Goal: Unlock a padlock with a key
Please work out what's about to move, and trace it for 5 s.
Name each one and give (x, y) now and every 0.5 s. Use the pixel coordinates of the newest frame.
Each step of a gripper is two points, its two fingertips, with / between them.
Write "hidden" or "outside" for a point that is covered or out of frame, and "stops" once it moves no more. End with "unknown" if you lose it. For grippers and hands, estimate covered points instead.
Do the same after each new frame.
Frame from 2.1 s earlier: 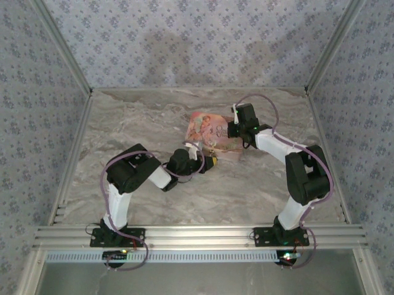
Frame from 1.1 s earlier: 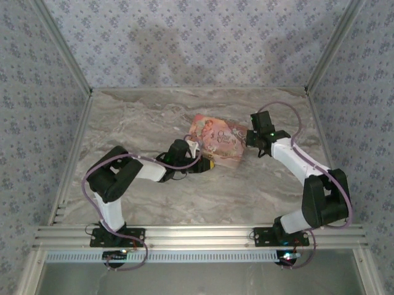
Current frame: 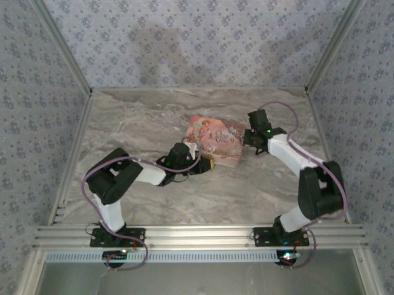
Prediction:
pink illustrated box: (215, 140) (216, 136) (217, 133) (217, 132) stops
small blue padlock: (212, 162) (214, 158) (216, 153) (216, 149) (216, 149) (216, 149) (216, 149) (216, 148) stops
small silver key: hidden hidden (241, 154) (238, 156) (239, 151) (239, 154) (234, 162) (227, 160) (222, 155) (219, 152) (219, 150)
robot's left gripper: (212, 162)/(213, 162) (214, 158)/(215, 158) (215, 153)/(216, 153) (215, 147)/(216, 147) (215, 147)/(216, 147) (215, 147)/(216, 147) (215, 147)/(216, 147) (215, 146)/(216, 146) stops
robot's right gripper: (254, 138)/(254, 138) (255, 148)/(255, 148) (243, 153)/(244, 153) (241, 157)/(241, 157) (242, 151)/(242, 151) (242, 155)/(242, 155) (235, 163)/(236, 163) (228, 163)/(228, 163) (224, 156)/(224, 156) (221, 154)/(222, 154) (221, 153)/(221, 153)

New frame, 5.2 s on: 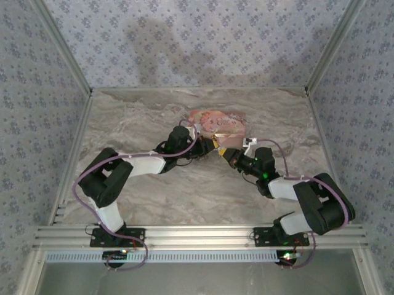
pink illustrated box: (217, 130) (217, 129) (217, 128) (215, 126) (214, 125) (213, 124) (211, 122) (210, 120) (211, 122) (217, 130) (217, 130)
small blue padlock: (217, 145) (216, 144) (216, 143) (215, 141) (215, 139) (213, 137) (212, 136) (212, 136) (213, 139) (216, 151) (216, 151)
small silver key: (219, 149) (219, 147) (219, 146) (218, 145) (217, 144) (217, 142) (216, 140) (215, 139) (216, 142) (219, 154) (219, 155)
robot's left gripper: (216, 144)/(217, 143) (216, 142)/(217, 141) (216, 141)/(217, 140) (215, 139)/(216, 138) (215, 137)/(215, 136) (215, 136)/(215, 136) (213, 134)/(213, 133) (214, 133)/(214, 133) (214, 140)/(214, 139) (216, 149)/(216, 149) (217, 150)/(217, 150)
robot's right gripper: (221, 152)/(221, 152) (220, 149)/(220, 149) (221, 147)/(221, 148) (220, 145)/(220, 146) (220, 143)/(220, 143) (219, 142)/(219, 142) (218, 139)/(218, 139) (217, 136)/(217, 136) (217, 142)/(217, 144) (223, 154)/(225, 158) (220, 160)/(222, 162)

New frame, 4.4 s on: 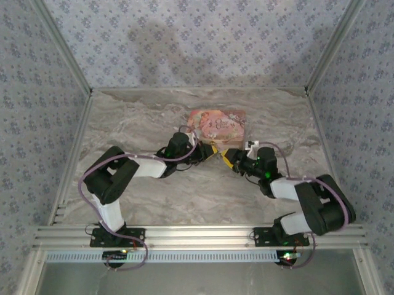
robot's left gripper: (216, 149)/(216, 149) (216, 149)/(216, 149) (217, 149)/(217, 149) (216, 149)/(217, 148) (217, 152)/(218, 152) (217, 151)/(218, 151) (217, 152)/(217, 151) (217, 150)/(218, 150) (217, 150)/(218, 150) (216, 149)/(217, 149) (213, 157)/(214, 156)
robot's right gripper: (222, 153)/(224, 157) (221, 160)/(222, 163) (220, 156)/(222, 158) (220, 153)/(220, 154) (221, 159)/(224, 162) (230, 170)/(235, 170) (222, 164)/(231, 162) (218, 159)/(227, 156) (216, 158)/(224, 155) (217, 156)/(218, 156) (220, 163)/(227, 160)

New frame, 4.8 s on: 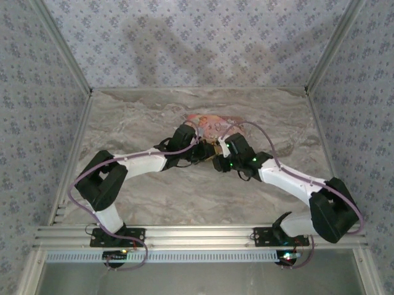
pink illustrated box: (215, 135) (215, 135) (214, 136) (213, 137) (211, 138) (211, 139) stops
small blue padlock: (215, 152) (214, 155) (213, 157) (212, 159) (210, 163) (208, 166) (207, 164) hidden hidden hidden hidden
robot's left gripper: (216, 151)/(216, 150) (212, 159)/(213, 158) (213, 158)/(213, 158) (213, 157)/(213, 157) (211, 159)/(213, 158) (204, 163)/(210, 161) (200, 160)/(205, 157) (189, 154)/(195, 150) (186, 155)/(192, 151) (185, 155)/(191, 151) (182, 153)/(188, 149)
robot's right gripper: (215, 161)/(222, 158) (218, 164)/(226, 161) (213, 166)/(221, 163) (214, 164)/(215, 164) (214, 166)/(221, 163) (218, 168)/(225, 165) (212, 173)/(219, 170) (204, 172)/(212, 168) (202, 168)/(211, 165) (202, 168)/(209, 166) (204, 171)/(208, 170)

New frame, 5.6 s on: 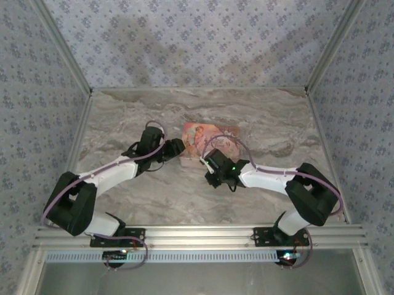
robot's left gripper: (177, 148)/(183, 144) (179, 146)/(186, 142) (181, 146)/(187, 143) (181, 146)/(188, 143) (180, 146)/(187, 142) (180, 145)/(186, 141) (173, 146)/(180, 142) (163, 151)/(172, 147) (151, 155)/(162, 150) (149, 156)/(161, 151) (147, 156)/(158, 151)
robot's right gripper: (210, 177)/(213, 174) (211, 177)/(212, 175) (209, 178)/(210, 177) (206, 177)/(207, 177) (204, 178)/(204, 178) (207, 182)/(207, 181) (206, 176)/(206, 176) (231, 155)/(232, 155) (263, 160)/(264, 160) (261, 161)/(262, 161) (257, 158)/(265, 161)

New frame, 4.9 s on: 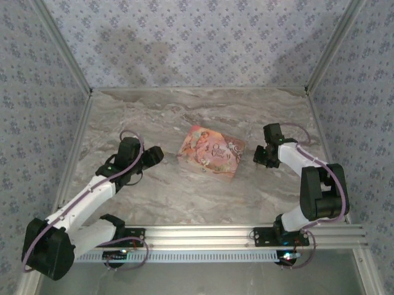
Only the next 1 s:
robot's left gripper: (147, 156)/(159, 150) (137, 159)/(155, 149) (116, 138)/(138, 133)
robot's right gripper: (258, 160)/(264, 162) (256, 145)/(277, 152) (275, 136)/(297, 143)

